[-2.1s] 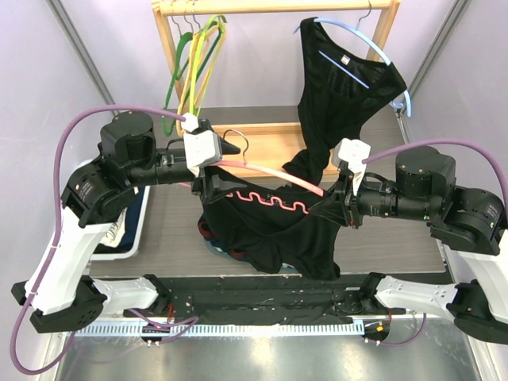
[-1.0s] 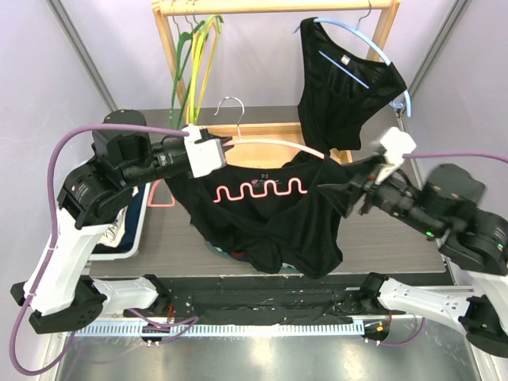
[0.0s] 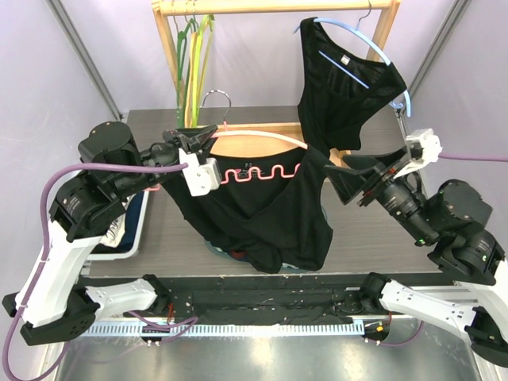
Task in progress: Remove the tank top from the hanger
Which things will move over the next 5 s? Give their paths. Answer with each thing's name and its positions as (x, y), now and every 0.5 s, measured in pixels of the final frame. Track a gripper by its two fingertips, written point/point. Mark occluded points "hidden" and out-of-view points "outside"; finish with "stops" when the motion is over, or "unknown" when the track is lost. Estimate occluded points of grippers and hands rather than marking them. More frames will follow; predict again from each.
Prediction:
pink hanger: (232, 157) (229, 159) (227, 163) (226, 162) (226, 160) (231, 150) (237, 140) (240, 140) (238, 159) (236, 174) (252, 171)
black tank top with printed label: (256, 203) (254, 204) (252, 206) (252, 205) (252, 205) (252, 204) (252, 204) (253, 206) (256, 213) stops
robot's left gripper: (217, 129)/(218, 132) (217, 130)/(218, 134) (217, 132)/(218, 136) (216, 132)/(217, 136) (214, 132)/(215, 135) (213, 132)/(214, 136) (211, 125)/(212, 129) (233, 93)/(234, 97) (230, 131)/(231, 134) (235, 143)/(235, 146) (236, 146)/(236, 149)
robot's right gripper: (323, 165)/(341, 155) (307, 157)/(321, 149) (313, 159)/(320, 155) (326, 163)/(337, 157) (323, 164)/(325, 162) (342, 162)/(342, 162) (344, 178)/(344, 178) (312, 184)/(335, 175) (354, 183)/(378, 158) (297, 195)/(315, 166) (287, 193)/(296, 176)

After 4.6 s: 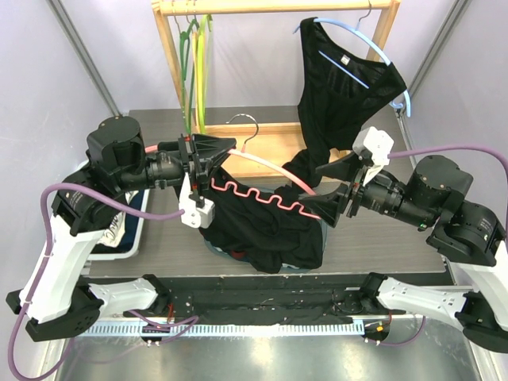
pink hanger: (236, 175) (256, 170) (278, 165) (297, 161) (301, 158) (309, 156) (322, 161) (317, 162) (322, 164) (362, 159) (341, 136)
black tank top with printed label: (257, 219) (256, 216) (256, 212) (261, 207) (262, 205) (264, 203) (268, 203) (266, 205) (264, 196) (265, 197) (266, 216)
robot's left gripper: (235, 144)/(235, 147) (236, 146)/(236, 149) (235, 120)/(239, 136) (237, 153)/(240, 158) (244, 164)/(245, 167) (246, 166)/(246, 167) (231, 149)/(246, 177) (255, 166)/(259, 173) (238, 130)/(238, 130) (226, 100)/(226, 100) (242, 167)/(243, 168)
robot's right gripper: (298, 196)/(313, 169) (285, 190)/(291, 179) (318, 185)/(320, 182) (347, 175)/(350, 173) (345, 178)/(348, 175) (351, 177)/(353, 174) (367, 184)/(370, 182) (360, 186)/(362, 183) (359, 188)/(361, 186) (411, 204)/(414, 202) (372, 163)/(376, 162)

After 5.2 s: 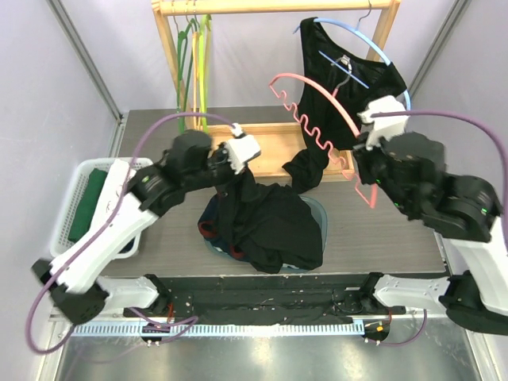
pink hanger: (325, 127) (314, 102) (284, 77) (271, 63) (261, 60) (258, 62) (241, 64) (232, 62) (239, 62) (237, 64) (234, 67)
robot's left gripper: (245, 173)/(246, 174) (234, 203)/(240, 214) (229, 211)/(241, 238) (215, 179)/(230, 213) (200, 164)/(221, 197) (197, 162)/(219, 195) (197, 161)/(219, 193) (194, 158)/(217, 189) (192, 154)/(217, 183) (206, 161)/(228, 189) (212, 160)/(233, 189)
robot's right gripper: (359, 151)/(362, 150) (348, 124)/(351, 123) (308, 107)/(312, 106) (303, 84)/(307, 83) (292, 74)/(295, 72) (292, 70)/(295, 68) (273, 77)/(275, 76) (254, 82)/(259, 79) (264, 121)/(293, 106) (317, 143)/(337, 138) (371, 58)/(414, 67)

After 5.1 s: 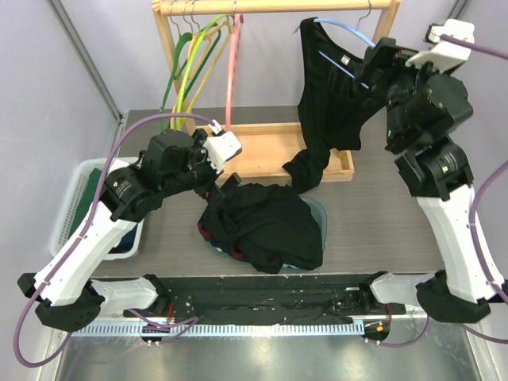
light blue hanger: (357, 57) (355, 58) (356, 58) (356, 59) (353, 61) (351, 62) (340, 62) (339, 62) (334, 64) stops
black tank top with white tag: (337, 102) (335, 102) (336, 103) (335, 104) (331, 106) (328, 115) (325, 117) (325, 117) (319, 109) stops
robot's left gripper: (212, 159)/(233, 188) (220, 144)/(242, 172) (222, 141)/(245, 169) (220, 140)/(243, 167) (219, 140)/(242, 167) (214, 138)/(238, 164) (213, 139)/(237, 165) (210, 139)/(235, 165) (208, 141)/(233, 167) (205, 142)/(231, 167) (202, 142)/(228, 167)
robot's right gripper: (370, 49)/(413, 58) (406, 39)/(438, 54) (402, 60)/(434, 72) (400, 65)/(423, 80) (367, 63)/(390, 69) (341, 69)/(366, 72) (322, 67)/(345, 66) (330, 80)/(342, 79) (340, 83)/(344, 83) (343, 73)/(348, 73) (339, 78)/(344, 77)

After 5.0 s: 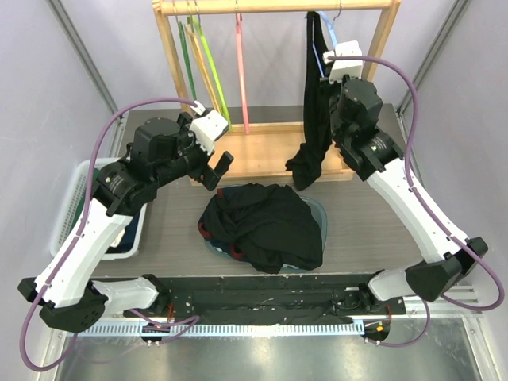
pink hanger: (242, 68) (249, 67) (255, 66) hidden hidden hidden (250, 58) stops
light blue hanger: (330, 65) (329, 79) (328, 93) (337, 92) (357, 76) (338, 82) (292, 123) (285, 160) (283, 175) (279, 173) (272, 176)
black tank top with white tag: (317, 108) (317, 113) (316, 118) (313, 121) (308, 122) (293, 134) (273, 164) (274, 191) (274, 203) (273, 205) (267, 207)
wooden clothes rack: (274, 91) (280, 93) (286, 94) stops
robot's left gripper: (202, 142)/(228, 167) (202, 142)/(227, 168) (199, 143)/(225, 168) (196, 142)/(223, 167) (190, 141)/(218, 165) (186, 141)/(214, 165) (165, 162)/(193, 188) (174, 149)/(201, 180) (195, 153)/(216, 186) (226, 143)/(241, 174) (248, 149)/(253, 171)
robot's right gripper: (339, 78)/(344, 77) (352, 88)/(356, 87) (342, 88)/(346, 87) (359, 133)/(363, 131) (426, 103)/(431, 100) (390, 107)/(393, 103) (340, 151)/(342, 148) (332, 178)/(334, 174) (320, 184)/(322, 180) (317, 180)/(319, 176) (312, 182)/(314, 178)

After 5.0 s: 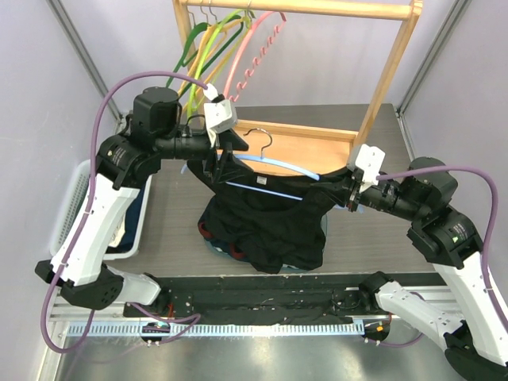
light blue hanger: (271, 176) (260, 181) (247, 163) (238, 155) (238, 156) (237, 158) (235, 158) (233, 157) (231, 157) (233, 165) (229, 169)
black tank top with white tag: (267, 207) (261, 212) (256, 199) (251, 195) (251, 195) (250, 197) (249, 197) (249, 196) (248, 196) (256, 195) (264, 201)
robot's left gripper: (249, 149)/(253, 171) (251, 167)/(251, 170) (242, 146)/(243, 150) (235, 139)/(236, 143) (233, 140)/(234, 144) (232, 142)/(233, 147) (232, 144)/(233, 148) (231, 144)/(232, 148) (227, 144)/(228, 148) (231, 152)/(232, 156) (227, 155)/(228, 159)
robot's right gripper: (312, 182)/(314, 178) (311, 180)/(312, 176) (308, 179)/(330, 149) (307, 175)/(326, 163) (298, 164)/(313, 159) (298, 171)/(315, 164) (297, 170)/(313, 164) (293, 161)/(305, 157) (299, 156)/(299, 156) (323, 140)/(323, 140) (345, 158)/(345, 158)

